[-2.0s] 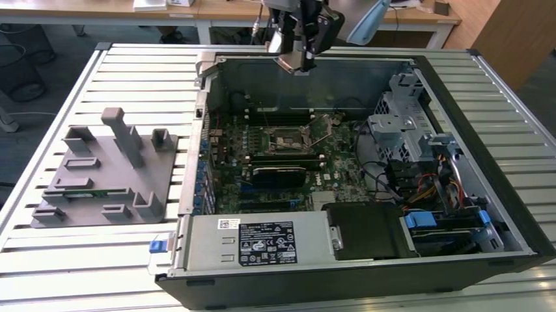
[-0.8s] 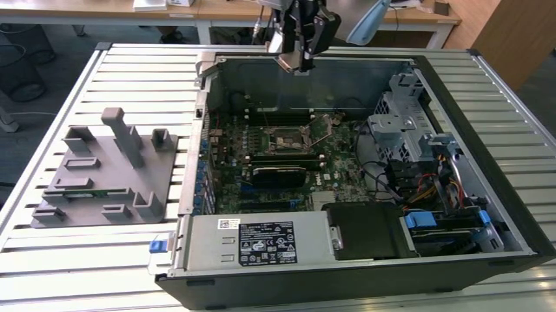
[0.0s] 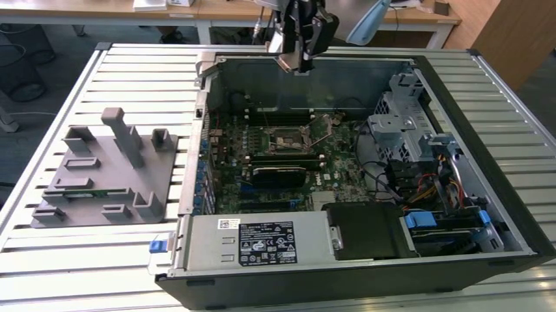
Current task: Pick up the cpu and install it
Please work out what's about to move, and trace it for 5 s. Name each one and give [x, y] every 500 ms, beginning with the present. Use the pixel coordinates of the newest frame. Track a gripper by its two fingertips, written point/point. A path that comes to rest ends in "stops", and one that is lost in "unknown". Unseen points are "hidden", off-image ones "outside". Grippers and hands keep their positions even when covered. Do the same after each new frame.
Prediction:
cpu in grey holder: [290, 62] [290, 62] [290, 62] [290, 62] [290, 62] [289, 63] [289, 65] [287, 68] [287, 72] stops
gripper: [303, 76]/[289, 61] [302, 76]/[289, 61] [301, 76]/[289, 61] [300, 76]/[289, 61] [299, 77]/[290, 62] [298, 79]/[291, 63] [297, 81]/[291, 65] [296, 84]/[290, 68] [295, 87]/[290, 72] stops

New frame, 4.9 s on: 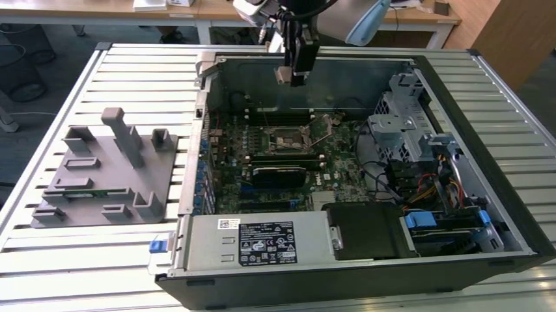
cpu in grey holder: [287, 75] [287, 76] [287, 78] [286, 81] [286, 86] [286, 90] [286, 92] [286, 94] stops
gripper: [295, 90]/[290, 74] [295, 91]/[290, 75] [295, 92]/[290, 77] [294, 95]/[289, 79] [294, 99]/[289, 83] [294, 104]/[289, 88] [293, 109]/[289, 92] stops

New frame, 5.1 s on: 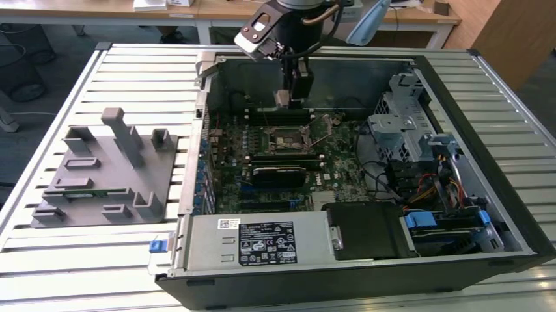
cpu in grey holder: [286, 98] [286, 99] [285, 100] [285, 101] [285, 103] [285, 106] [285, 109] [285, 111] stops
gripper: [293, 113]/[288, 96] [293, 113]/[288, 97] [293, 115]/[288, 99] [292, 116]/[288, 100] [292, 118]/[288, 102] [292, 120]/[288, 104] [292, 123]/[288, 107] stops

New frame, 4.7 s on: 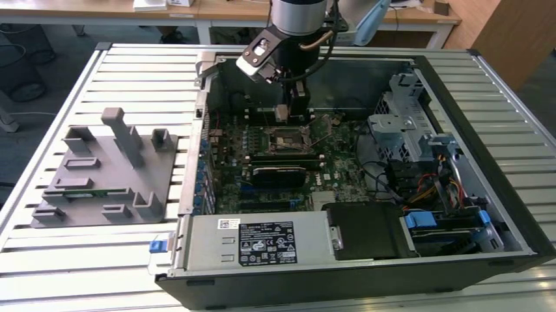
cpu in grey holder: [285, 113] [285, 114] [285, 116] [285, 119] [285, 122] [285, 124] [286, 126] [286, 128] stops
gripper: [291, 127]/[288, 111] [291, 128]/[288, 112] [291, 131]/[287, 115] [291, 134]/[288, 118] [291, 136]/[287, 121] [291, 137]/[288, 122] [292, 139]/[288, 123] [292, 142]/[288, 127] stops

